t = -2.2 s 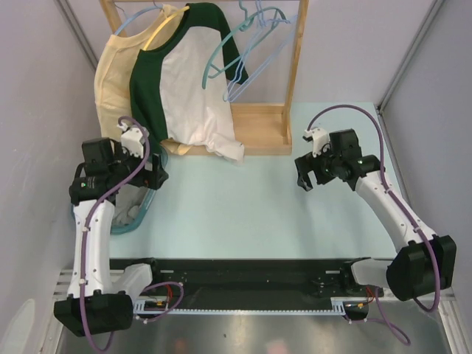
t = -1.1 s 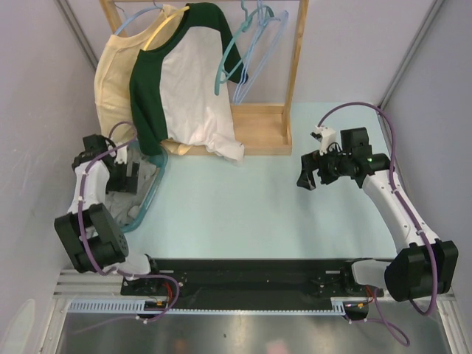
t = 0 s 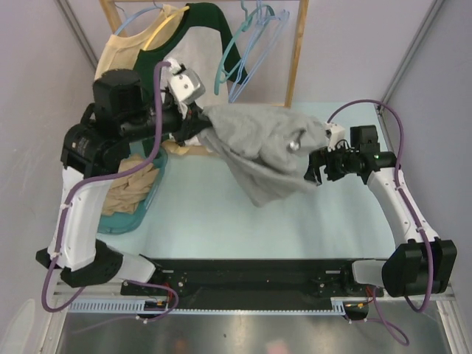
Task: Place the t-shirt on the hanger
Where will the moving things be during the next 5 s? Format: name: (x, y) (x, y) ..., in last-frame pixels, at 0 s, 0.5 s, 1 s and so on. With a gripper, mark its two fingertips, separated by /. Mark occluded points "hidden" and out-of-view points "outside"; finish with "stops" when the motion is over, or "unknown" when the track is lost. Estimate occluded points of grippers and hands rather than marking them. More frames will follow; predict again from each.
grey t-shirt: (262, 148) (272, 193) (281, 231) (271, 229) (260, 227) (264, 211) (269, 195) (259, 190) (250, 186) stops
robot's left gripper: (212, 117)/(215, 121) (200, 191)/(209, 213) (246, 233)/(241, 256) (215, 190)/(222, 215) (183, 184)/(194, 206) (219, 190)/(222, 213) (205, 200)/(205, 200) (192, 217)/(192, 234) (221, 211)/(219, 230) (219, 225)/(219, 230) (217, 135)/(217, 135)
robot's right gripper: (304, 179)/(324, 171) (309, 184)/(328, 177) (307, 215)/(321, 205) (304, 209)/(304, 209) (222, 202)/(229, 185) (274, 213)/(286, 204) (286, 185)/(286, 185) (292, 188)/(304, 180) (292, 204)/(298, 193) (290, 204)/(290, 202) (304, 115)/(304, 115)

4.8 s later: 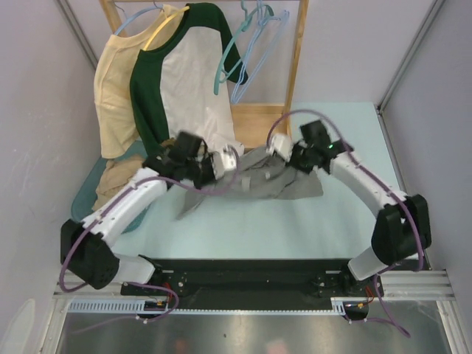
grey t-shirt: (254, 179) (249, 199) (249, 214) stops
teal hanger: (240, 44) (240, 44) (242, 44) (242, 44) (241, 44) (240, 43) (240, 40) (231, 48) (217, 64) (183, 104) (171, 122)
robot's left gripper: (218, 184)/(218, 184) (203, 157)/(203, 157) (201, 205)/(201, 205) (189, 196)/(193, 202) (178, 82)/(202, 102) (211, 68)/(232, 80) (220, 61)/(225, 63) (215, 54)/(218, 55) (197, 75)/(199, 76) (169, 137)/(171, 138) (158, 159)/(160, 160)
robot's right gripper: (295, 165)/(295, 165) (308, 141)/(308, 141) (290, 191)/(290, 191) (269, 195)/(270, 193) (281, 176)/(294, 158) (295, 165)/(312, 151) (293, 164)/(311, 151) (293, 165)/(310, 152) (295, 152)/(313, 142) (243, 117)/(261, 111) (160, 136)/(176, 136)

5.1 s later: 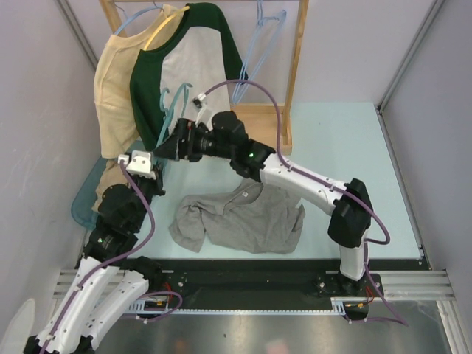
teal hanger: (170, 124) (204, 133) (226, 180) (230, 218) (236, 222) (247, 200) (254, 201) (256, 200) (268, 194) (287, 185) (287, 183)
robot's left gripper: (160, 161)/(162, 161) (169, 174)/(191, 190) (178, 192)/(191, 221) (195, 192)/(197, 221) (211, 222)/(211, 223) (216, 208)/(217, 209) (219, 211)/(219, 213) (221, 209)/(221, 210) (205, 194)/(213, 208) (209, 199)/(213, 213) (218, 198)/(219, 213)
robot's right gripper: (152, 153)/(168, 153) (172, 166)/(173, 166) (243, 226)/(243, 225) (269, 262)/(268, 262) (270, 259)/(265, 248) (272, 211)/(276, 177) (256, 199)/(255, 175) (254, 202)/(252, 193) (266, 187)/(266, 185) (287, 185)/(287, 184) (286, 184)/(286, 183)

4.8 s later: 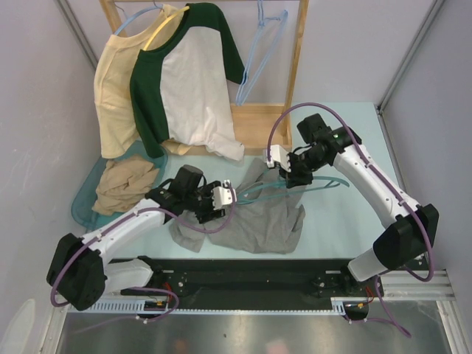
teal hanger: (289, 184) (283, 182) (278, 180) (266, 179) (263, 179) (258, 180) (240, 181) (233, 179) (233, 193) (232, 204) (232, 203)
robot's left gripper: (217, 200)/(220, 216) (220, 198)/(221, 201) (222, 194)/(222, 194) (224, 186)/(224, 186) (224, 184)/(224, 184) (225, 179)/(225, 179) (226, 179)/(226, 185) (211, 169)/(212, 187) (221, 189)/(221, 190) (222, 196)/(221, 197) (222, 196)/(221, 198)
robot's right gripper: (287, 185)/(287, 184) (284, 182)/(284, 181) (278, 179)/(278, 177) (269, 180)/(268, 179) (256, 183)/(256, 182) (257, 184)/(257, 182) (240, 182)/(240, 180) (234, 180)/(234, 179) (237, 187)/(237, 167) (253, 186)/(267, 178) (247, 196)/(258, 192)

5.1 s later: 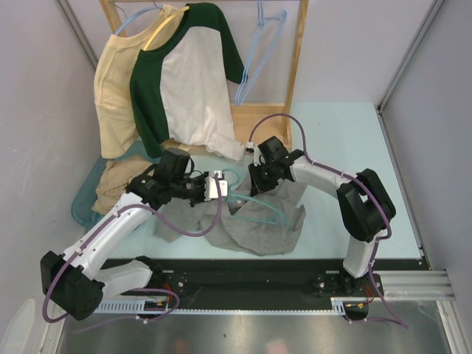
grey t-shirt: (245, 212) (242, 210) (242, 208) (247, 209) (248, 209) (248, 210) (248, 209) (249, 201) (248, 195) (247, 188) (243, 189)
teal hanger: (232, 202) (219, 185) (216, 185) (236, 184) (239, 184) (246, 185) (249, 183) (253, 170) (248, 161) (232, 159) (220, 160)
robot's left gripper: (221, 195)/(221, 197) (205, 183)/(206, 184) (202, 180)/(202, 182) (224, 180)/(224, 182) (232, 181)/(232, 183) (232, 184)/(232, 185) (226, 181)/(226, 184) (205, 168)/(208, 177) (194, 156)/(211, 169) (221, 184)/(234, 190) (225, 185)/(236, 186)
robot's right gripper: (253, 194)/(255, 193) (279, 184)/(279, 184) (285, 179)/(285, 179) (271, 177)/(271, 177) (263, 187)/(270, 171) (245, 189)/(246, 180) (246, 183)/(246, 182) (262, 174)/(262, 174) (250, 164)/(250, 163) (231, 158)/(232, 158) (222, 159)/(222, 159)

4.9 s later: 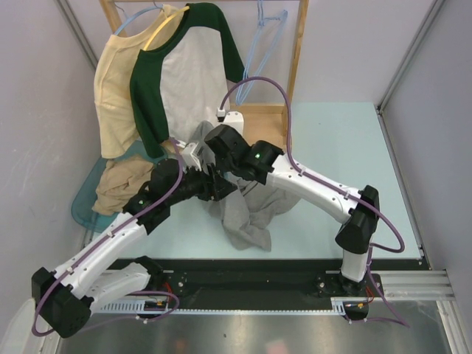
grey t-shirt: (243, 189) (240, 187) (241, 186) (240, 163) (233, 123) (237, 110) (237, 108) (233, 108) (229, 109) (225, 109) (223, 108)
teal hanger: (221, 161) (216, 156) (217, 144) (222, 103) (214, 48) (215, 34) (210, 28) (208, 31) (205, 35) (203, 38) (200, 37)
robot's left gripper: (224, 184)/(236, 186) (226, 185)/(226, 185) (221, 173)/(221, 173) (225, 135)/(225, 135) (219, 80)/(219, 80) (223, 57)/(223, 57) (217, 47)/(217, 47) (215, 48)/(214, 39) (173, 69)/(184, 59) (178, 84)/(201, 93) (178, 65)/(194, 72)
robot's right gripper: (222, 159)/(223, 159) (213, 157)/(221, 155) (240, 137)/(267, 126) (275, 116)/(301, 105) (291, 110)/(318, 103) (290, 113)/(316, 108) (290, 112)/(316, 108) (288, 113)/(314, 109) (291, 115)/(318, 107) (294, 122)/(321, 112) (294, 123)/(321, 113)

